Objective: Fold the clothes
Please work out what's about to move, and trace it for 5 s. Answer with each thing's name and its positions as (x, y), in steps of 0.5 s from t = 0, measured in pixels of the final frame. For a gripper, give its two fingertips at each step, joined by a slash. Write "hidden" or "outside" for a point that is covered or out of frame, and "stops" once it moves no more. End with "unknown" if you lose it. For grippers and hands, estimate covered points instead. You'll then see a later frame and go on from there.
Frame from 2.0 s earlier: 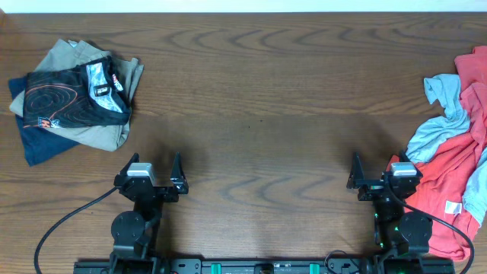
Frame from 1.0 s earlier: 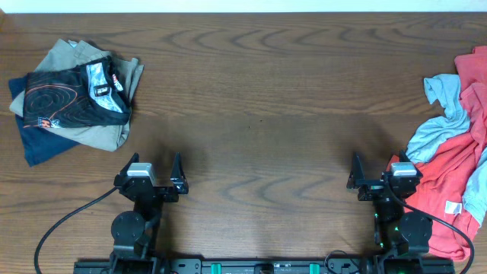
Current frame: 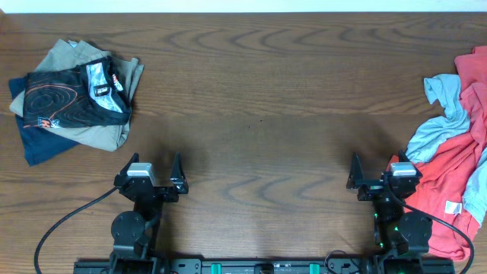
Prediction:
red t-shirt: (452, 167) (452, 167) (452, 167) (452, 167) (452, 167) (452, 167) (452, 167) (452, 167) (452, 167) (458, 155) (468, 135)
robot's left gripper: (138, 155)/(176, 156) (138, 155)/(176, 156) (138, 155)/(176, 156) (143, 160)/(180, 162) (165, 160)/(198, 164) (175, 153)/(207, 155) (177, 151)/(208, 153) (177, 146)/(208, 148) stops
robot's right gripper: (355, 153)/(397, 151) (355, 153)/(397, 151) (355, 153)/(397, 151) (357, 155)/(397, 158) (357, 171)/(397, 176) (361, 176)/(399, 190) (377, 193)/(380, 195) (390, 172)/(402, 180) (379, 189)/(392, 198) (413, 172)/(413, 172) outside

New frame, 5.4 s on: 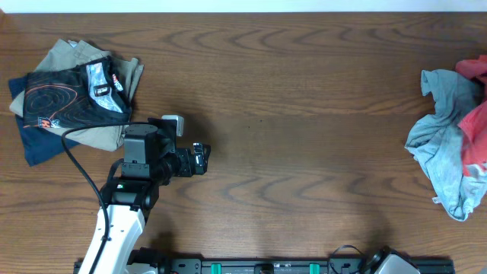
red t-shirt: (476, 119) (418, 113) (380, 113) (373, 118) (371, 119) (371, 119) (374, 118) (370, 113) (350, 94) (318, 91) (286, 88)
light blue garment: (450, 143) (443, 152) (436, 160) (435, 161) (435, 161) (435, 161) (435, 161) (430, 160) (403, 158) (381, 158) (359, 158)
robot's left gripper: (177, 145)/(208, 148) (177, 145)/(208, 148) (177, 145)/(208, 148) (177, 142)/(208, 145) (226, 135)/(253, 138) (269, 132)/(293, 129) (286, 130)/(291, 129) (283, 128)/(284, 128) (182, 55)/(194, 50) (213, 111)/(238, 100) (262, 124)/(286, 122)
robot's right gripper: outside (394, 29)/(394, 29) (284, 65)/(296, 63) (359, 85)/(398, 96) (423, 108)/(460, 134) (421, 116)/(458, 142) (420, 119)/(458, 144) (420, 119)/(458, 144) (424, 121)/(462, 146) (419, 120)/(453, 140) (357, 130)/(386, 138)

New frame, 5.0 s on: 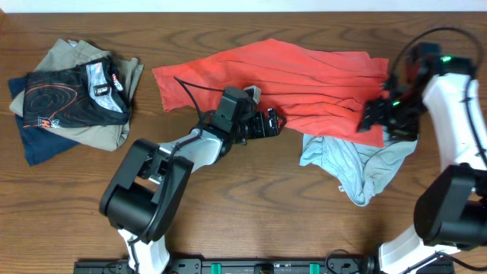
red t-shirt: (286, 88) (288, 87) (292, 92) (288, 96) (278, 96) (275, 96) (275, 96) (278, 100) (271, 110) (265, 119) (263, 124)
light blue garment: (359, 158) (359, 158) (376, 157) (388, 158) (390, 159) (390, 159) (390, 159) (396, 170) (413, 171) (430, 172) (440, 171)
robot's left gripper: (262, 124)/(286, 122) (261, 109)/(280, 107) (260, 106)/(261, 106) (229, 105)/(229, 105) (189, 102)/(199, 97) (229, 124)/(248, 121) (267, 144)/(287, 144) (277, 145)/(277, 145) (211, 144)/(211, 144) (171, 152)/(171, 151) (171, 152)/(171, 151)
robot's right gripper: (357, 130)/(386, 138) (319, 156)/(340, 158) (358, 176)/(358, 176) (439, 212)/(439, 212) (426, 150)/(429, 153) (360, 126)/(379, 130) (344, 141)/(365, 141) (390, 163)/(390, 163) (480, 186)/(481, 188) (433, 159)/(439, 166) (404, 163)/(418, 174)

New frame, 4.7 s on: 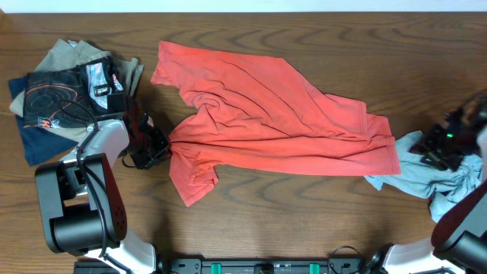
red t-shirt: (263, 123) (263, 124) (263, 124) (265, 126) (265, 126) (265, 126) (265, 126) (265, 126) (266, 126) (263, 116) (268, 90)
light blue garment: (437, 172) (442, 171) (447, 169) (468, 176) stops
robot's left gripper: (171, 152)/(171, 151) (171, 152)/(171, 151) (171, 152)/(171, 151) (169, 157)/(174, 153) (169, 169)/(178, 162) (172, 167)/(183, 159) (173, 166)/(184, 157) (173, 166)/(188, 154) (188, 154)/(194, 151) (184, 163)/(184, 162) (157, 94)/(157, 94)
robot's right gripper: (407, 150)/(418, 159) (400, 165)/(418, 182) (431, 165)/(431, 165) (457, 141)/(469, 159) (397, 155)/(413, 171) (381, 176)/(395, 190) (388, 177)/(388, 177) (388, 177)/(388, 177) (388, 177)/(388, 177) (387, 183)/(387, 183) (442, 106)/(442, 106)

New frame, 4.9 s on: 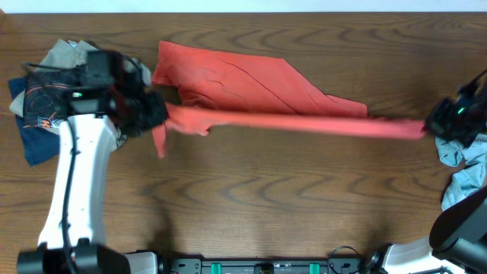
red t-shirt: (257, 96) (312, 67) (282, 57) (292, 78) (285, 43) (282, 11) (294, 79) (295, 102) (293, 90) stops
light blue garment: (470, 177) (468, 183) (468, 183) (468, 183) (466, 190) stops
robot's left gripper: (163, 111)/(164, 111) (123, 28)/(124, 28) outside outside outside (151, 12)/(152, 12) (196, 136)/(197, 136) (197, 176)/(197, 176) (195, 125)/(196, 124) (188, 92)/(208, 89) (178, 121)/(202, 115)
robot's right gripper: (428, 126)/(428, 126) outside outside outside outside outside (445, 126)/(445, 126) (445, 156)/(445, 156) (429, 116)/(429, 116) (426, 91)/(438, 99) (409, 121)/(422, 129)

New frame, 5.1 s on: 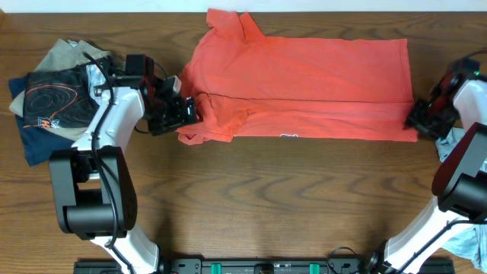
red t-shirt: (293, 86) (293, 86) (295, 91) (289, 112) (286, 120) stops
robot's left gripper: (178, 124)/(203, 118) (180, 137)/(203, 131) (191, 145)/(192, 145) (163, 175)/(165, 174) (161, 171)/(174, 165) (187, 167)/(207, 163) (186, 177)/(205, 167) (187, 171)/(194, 167) (193, 170)/(197, 167) (212, 127)/(212, 127) (194, 119)/(210, 110)
robot's right gripper: (405, 129)/(417, 136) (409, 140)/(409, 140) (410, 154)/(410, 154) (415, 172)/(415, 172) (408, 173)/(417, 177) (413, 156)/(428, 164) (412, 156)/(428, 164) (413, 157)/(428, 165) (413, 157)/(428, 165) (413, 157)/(428, 165) (411, 154)/(431, 164)

